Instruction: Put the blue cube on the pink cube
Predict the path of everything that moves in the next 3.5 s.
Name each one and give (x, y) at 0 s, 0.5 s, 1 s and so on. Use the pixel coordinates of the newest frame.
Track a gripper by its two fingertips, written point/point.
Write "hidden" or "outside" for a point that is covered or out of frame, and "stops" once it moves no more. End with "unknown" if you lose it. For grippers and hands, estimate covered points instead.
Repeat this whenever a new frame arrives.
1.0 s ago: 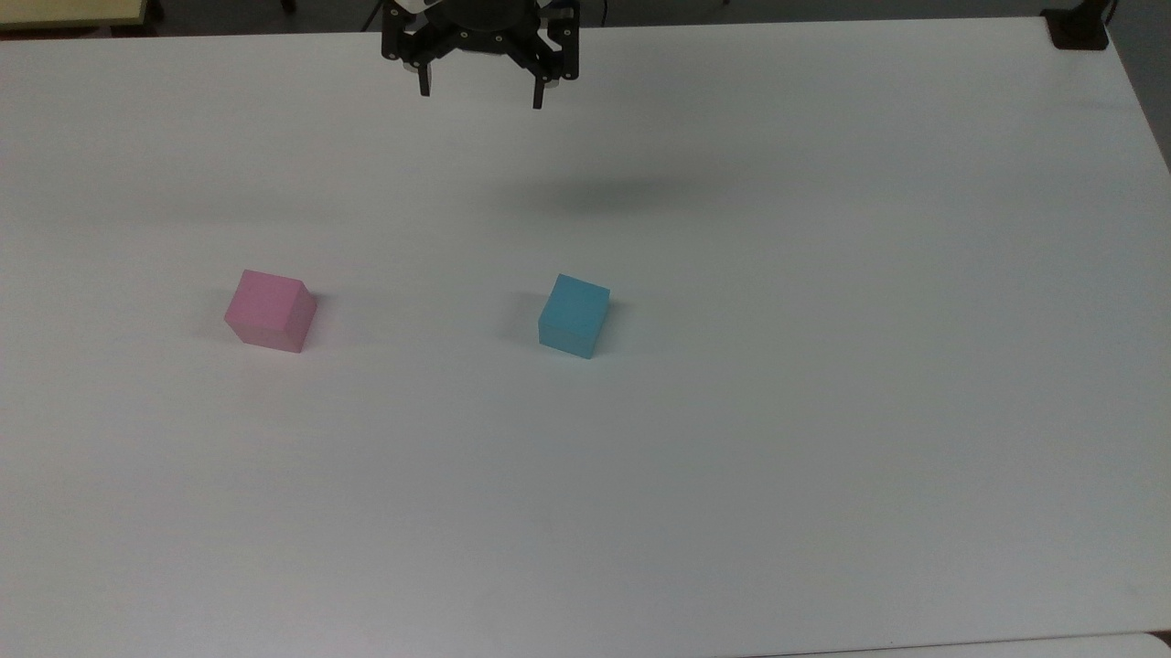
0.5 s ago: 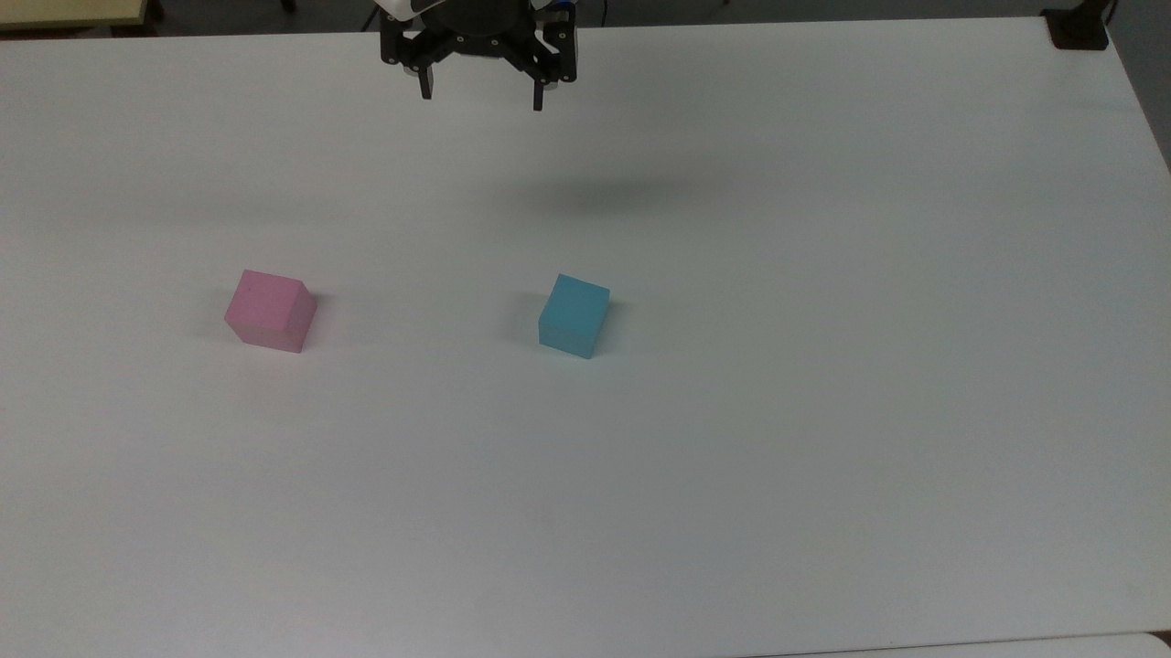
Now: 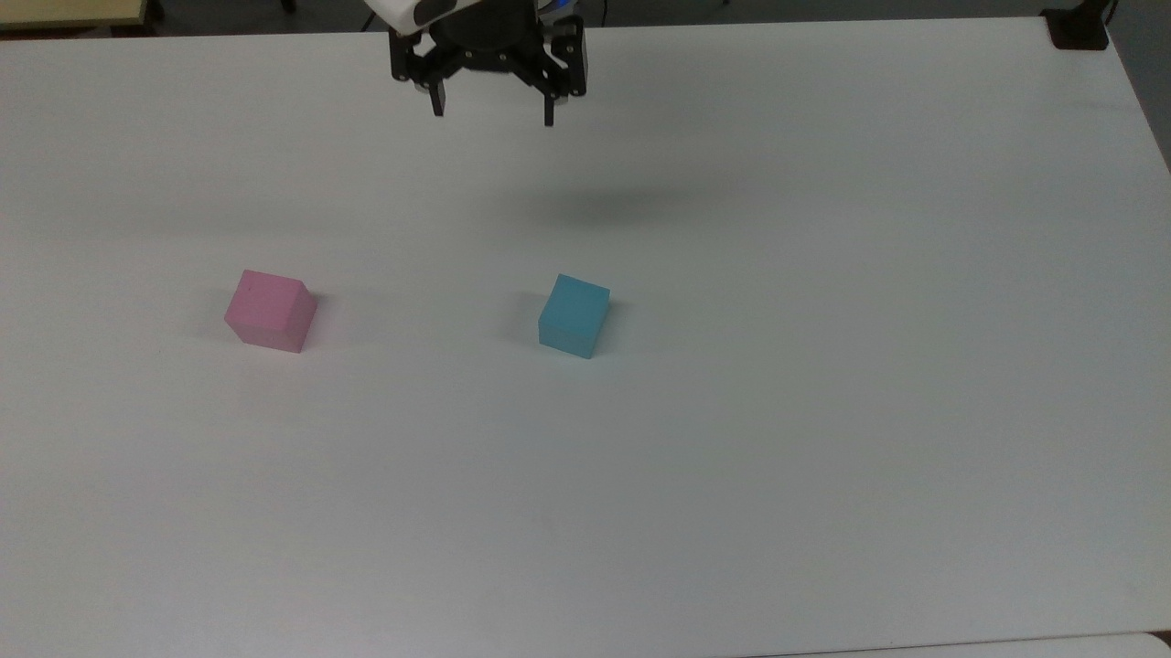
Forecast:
blue cube: (574, 316) (574, 316) (574, 316) (570, 315) (522, 318) (311, 280) (260, 273) (263, 279)
gripper: (444, 111)/(544, 119) (488, 225)/(574, 247) (543, 281)/(620, 307) (532, 289)/(602, 314) (509, 308)/(556, 320) (286, 272)/(338, 280) (226, 264)/(284, 276) (194, 250)/(282, 270)

